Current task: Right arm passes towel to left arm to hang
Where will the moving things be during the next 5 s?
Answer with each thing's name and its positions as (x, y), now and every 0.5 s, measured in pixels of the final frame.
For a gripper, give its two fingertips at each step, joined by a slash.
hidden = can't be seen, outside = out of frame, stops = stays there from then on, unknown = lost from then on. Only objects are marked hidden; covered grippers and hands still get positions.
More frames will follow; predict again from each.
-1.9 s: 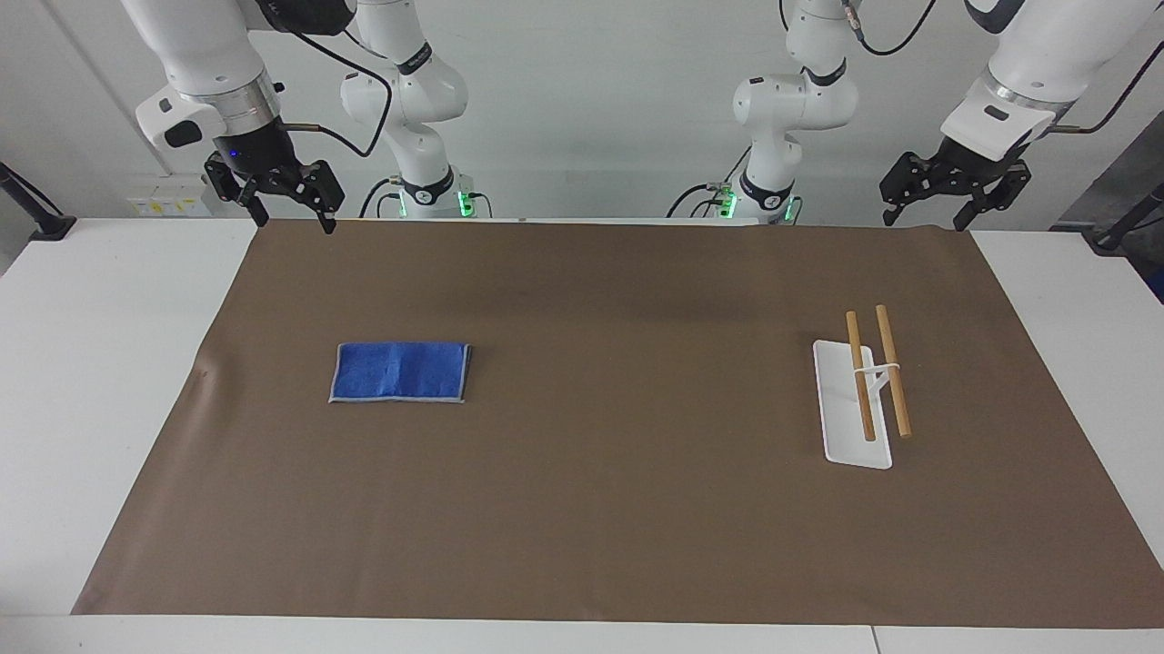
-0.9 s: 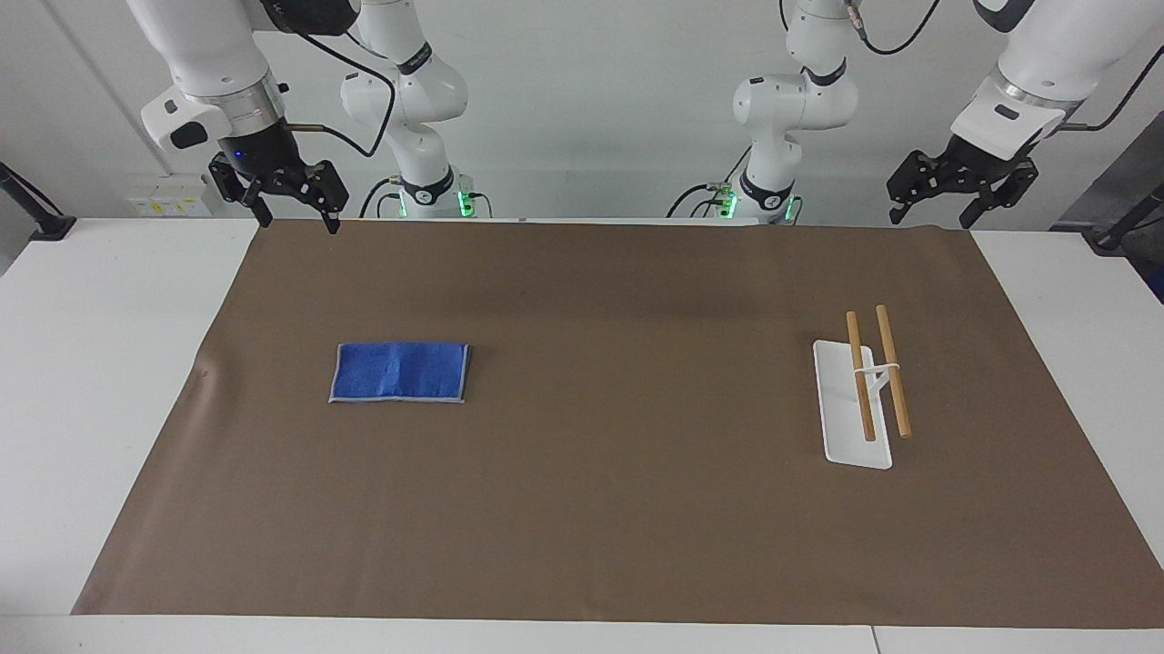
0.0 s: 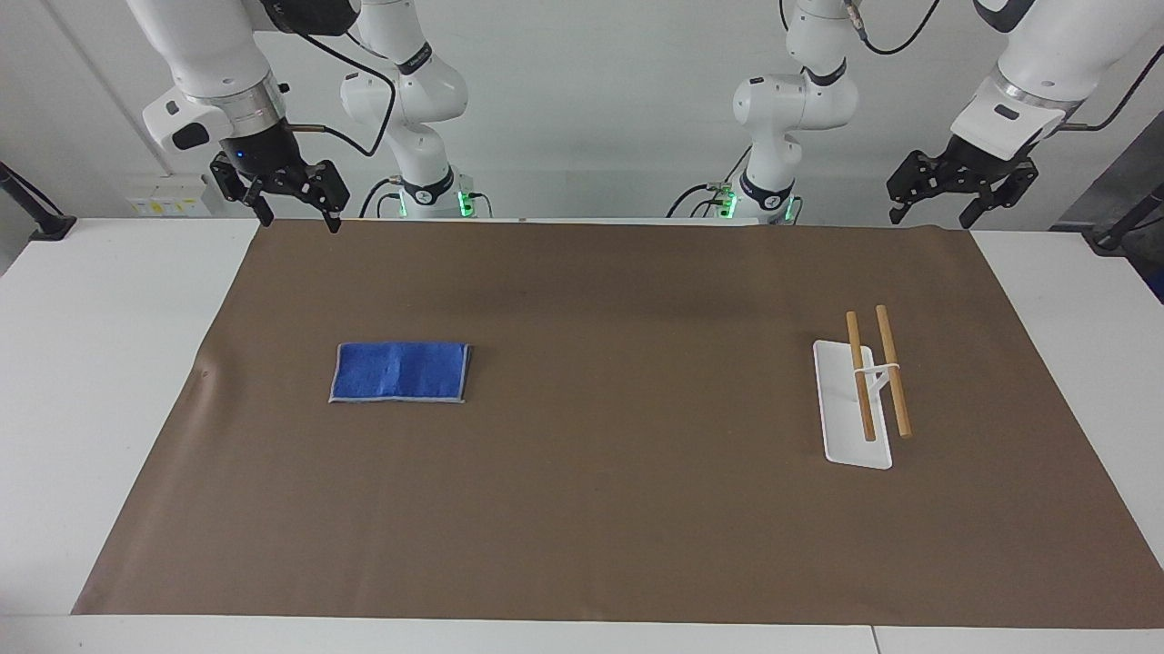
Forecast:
blue towel: (400, 371) (400, 371) (400, 371) (400, 371) (400, 371) (400, 371) (400, 371) (400, 371) (400, 371) (408, 376) (423, 377)
robot's right gripper: (269, 220)/(333, 226) (269, 220)/(333, 226) (271, 222)/(334, 228) (317, 290)/(375, 292) (347, 346)/(399, 346) (357, 359)/(407, 359) (369, 365)/(418, 364) (373, 366)/(420, 365) (376, 367)/(423, 365) (389, 371)/(413, 370) (407, 367)/(409, 367)

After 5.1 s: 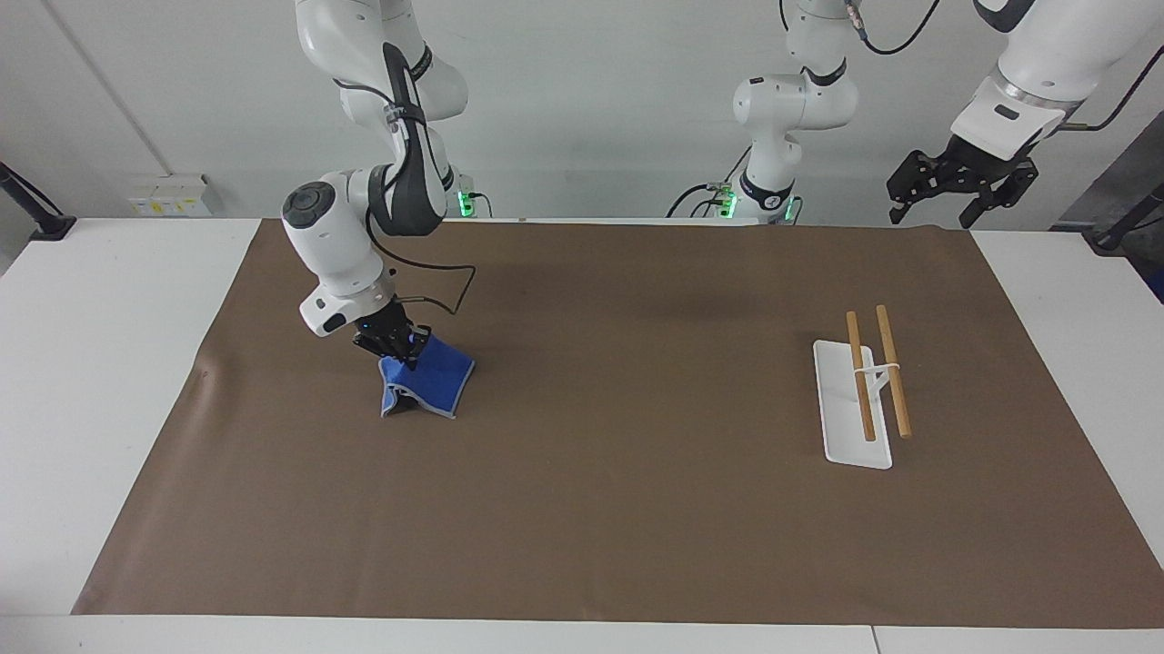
blue towel: (427, 376) (464, 344) (524, 309) (609, 274) (667, 265) (671, 267) (668, 270) (667, 271) (670, 271) (677, 276) (691, 290)
robot's left gripper: (899, 219)/(964, 222) (899, 219)/(964, 222) (899, 219)/(964, 222) (857, 225)/(921, 228) (779, 242)/(831, 238) (723, 255)/(751, 241) (702, 263)/(705, 240) (709, 278)/(697, 254) (701, 281)/(693, 268) (697, 276)/(697, 275) (709, 280)/(709, 280)
robot's right gripper: (408, 361)/(410, 361) (431, 330)/(433, 330) (510, 293)/(512, 293) (597, 262)/(598, 261) (647, 255)/(648, 254) (651, 257)/(651, 256) (650, 259)/(650, 258) (650, 260)/(651, 259) (651, 259)/(652, 259) (651, 260)/(652, 259) (628, 281)/(636, 269)

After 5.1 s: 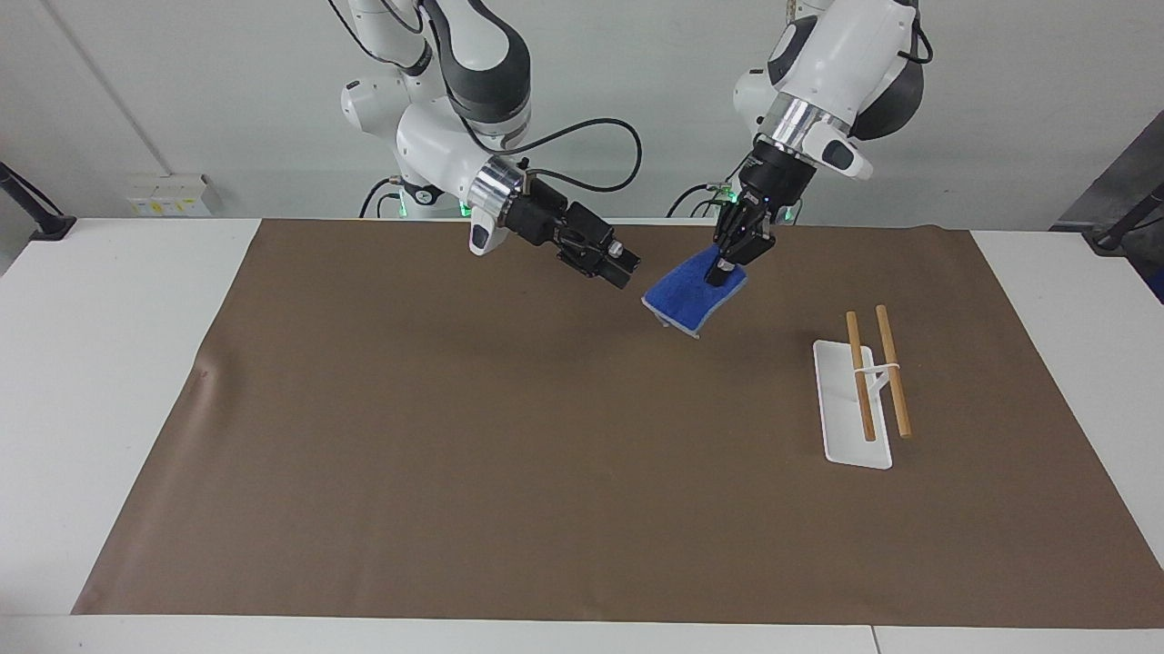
blue towel: (693, 292) (755, 316) (802, 351) (848, 352) (870, 363) (886, 370) (900, 371) (900, 371) (896, 371) (886, 374) (868, 381)
robot's left gripper: (713, 282)/(712, 281) (773, 303)/(772, 302) (825, 337)/(824, 336) (871, 339)/(870, 339) (902, 348)/(901, 348) (936, 362)/(935, 362) (964, 360)/(963, 360) (968, 361)/(966, 361) (980, 365)/(963, 363) (1027, 361)/(966, 346) (1043, 348)/(989, 324)
robot's right gripper: (626, 282)/(636, 268) (560, 321)/(593, 298) (451, 357)/(504, 342) (342, 320)/(403, 320) (243, 234)/(309, 244) (241, 223)/(304, 234) stops

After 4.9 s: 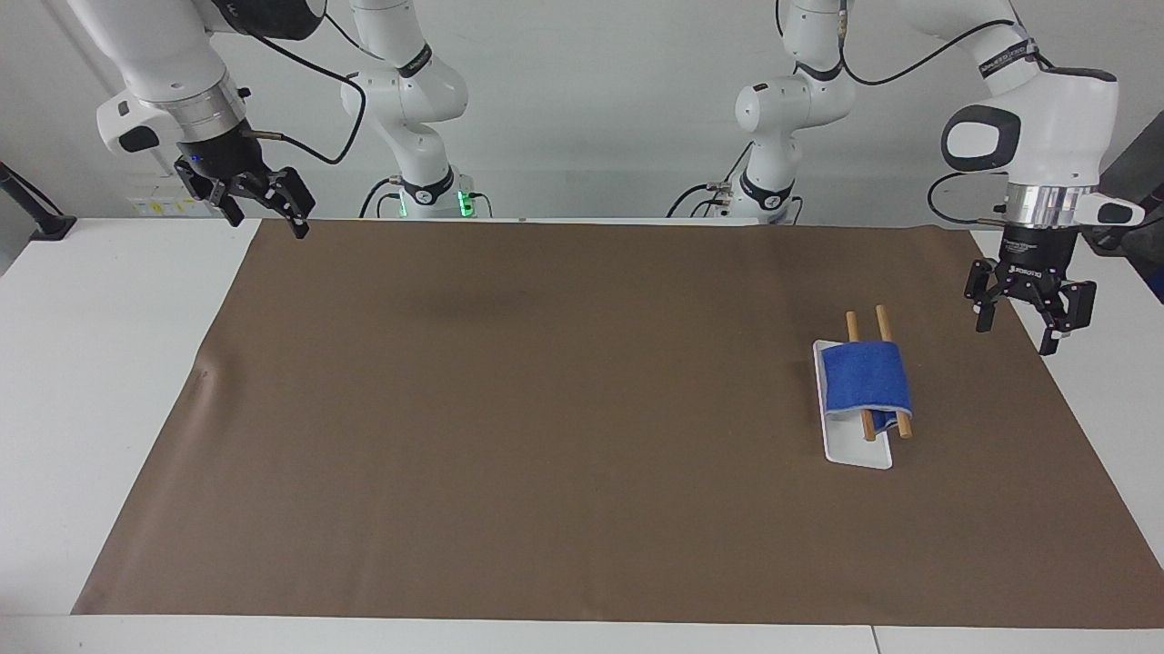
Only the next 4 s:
robot's left gripper: (1049, 351)/(990, 331) (1020, 346)/(986, 315) (901, 335)/(918, 309) (870, 287)/(922, 277) (873, 241)/(937, 246) stops

